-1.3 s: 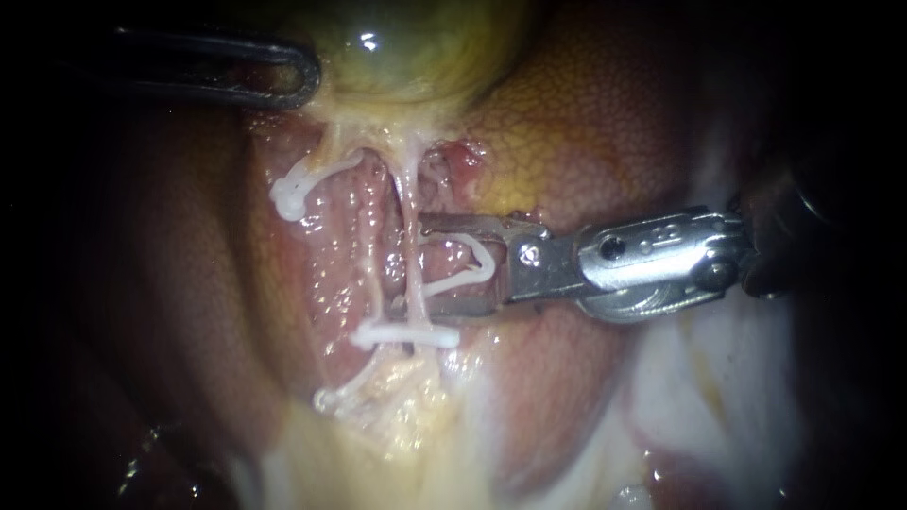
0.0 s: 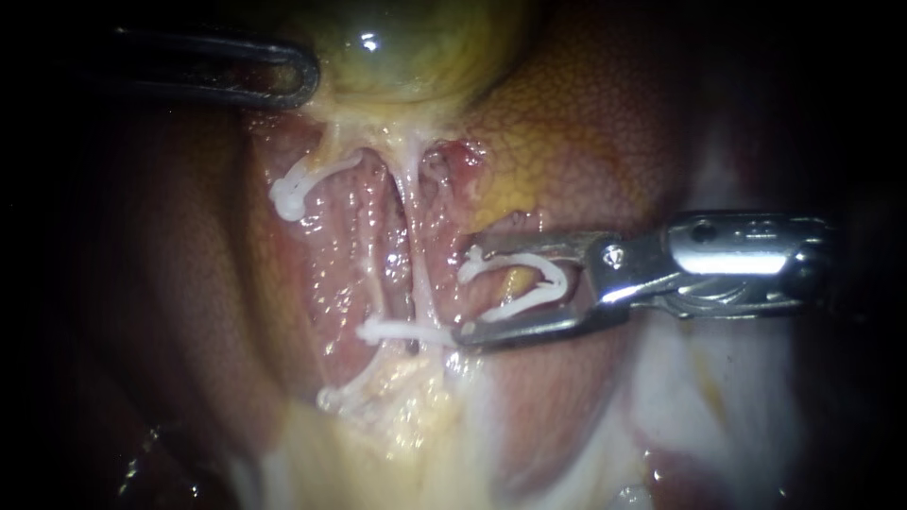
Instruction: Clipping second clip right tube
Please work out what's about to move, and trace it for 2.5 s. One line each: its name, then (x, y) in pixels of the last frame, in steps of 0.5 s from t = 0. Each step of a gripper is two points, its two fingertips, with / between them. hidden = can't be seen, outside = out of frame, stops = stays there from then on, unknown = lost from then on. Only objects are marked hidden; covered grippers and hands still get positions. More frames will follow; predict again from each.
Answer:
white surgical clip: (513, 289) (478, 302) (443, 315) (408, 327) (403, 318) (400, 310)
right gripper (clip applier): (469, 245)/(455, 336) (429, 263)/(424, 349) (389, 280)/(393, 362) (349, 297)/(361, 375) (341, 301)/(345, 356) (335, 303)/(332, 340)

